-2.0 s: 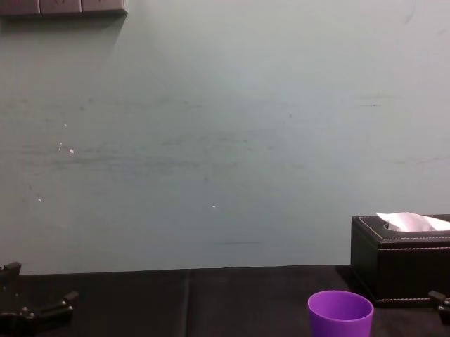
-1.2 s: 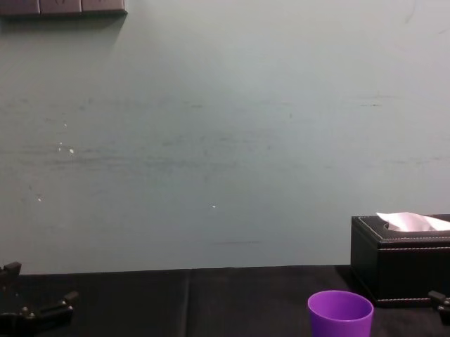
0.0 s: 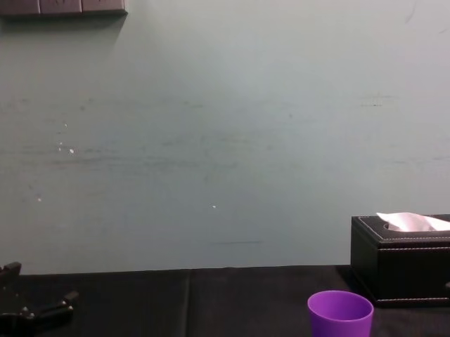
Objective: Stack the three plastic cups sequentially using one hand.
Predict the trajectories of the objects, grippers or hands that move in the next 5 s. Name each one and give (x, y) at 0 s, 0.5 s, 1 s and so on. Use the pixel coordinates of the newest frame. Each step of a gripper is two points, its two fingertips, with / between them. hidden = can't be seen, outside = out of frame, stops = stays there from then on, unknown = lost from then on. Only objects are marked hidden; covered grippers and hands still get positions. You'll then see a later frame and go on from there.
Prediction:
lime green plastic cup: hidden hidden hidden hidden hidden hidden hidden hidden hidden (437, 299) (419, 249)
right gripper: (447, 286)/(449, 263) outside outside outside outside outside outside outside outside outside (388, 233)/(427, 208)

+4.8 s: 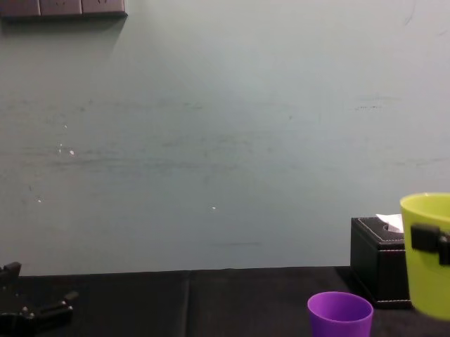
lime green plastic cup: (442, 255) (392, 242) (357, 246) (346, 257) (345, 266) (344, 277) (343, 288) (342, 304) (341, 326) stops
right gripper: (413, 237)/(449, 211) (359, 229)/(401, 205) (326, 232)/(366, 209) (317, 243)/(354, 220) (316, 251)/(354, 229) (315, 263)/(353, 240) (315, 274)/(353, 250) (315, 280)/(353, 254) (316, 278)/(357, 249) (326, 265)/(366, 239) (400, 292)/(426, 264)

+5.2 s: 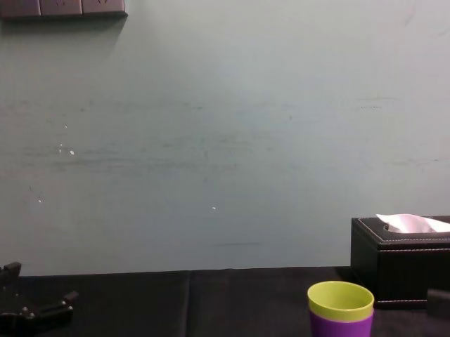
blue plastic cup: hidden hidden hidden hidden hidden hidden hidden hidden (335, 326) (368, 288) (365, 255)
right gripper: (430, 303)/(449, 274) outside outside outside outside outside outside outside outside (342, 280)/(382, 249) (340, 242)/(375, 218)

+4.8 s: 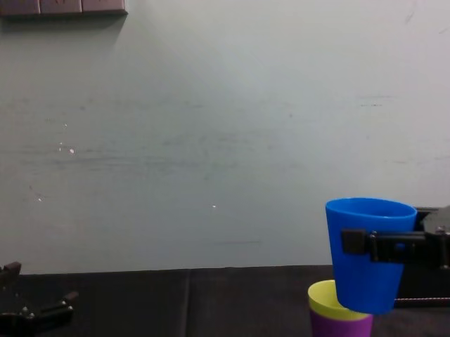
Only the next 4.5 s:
blue plastic cup: (369, 254) (360, 257) (350, 261) (345, 269) (343, 287) (342, 306) (341, 316) stops
right gripper: (343, 241)/(380, 216) (335, 245)/(369, 221) (327, 249)/(359, 226) (322, 259)/(353, 235) (320, 264)/(351, 240) (319, 264)/(352, 239) (344, 248)/(381, 225) (382, 225)/(423, 202) outside outside

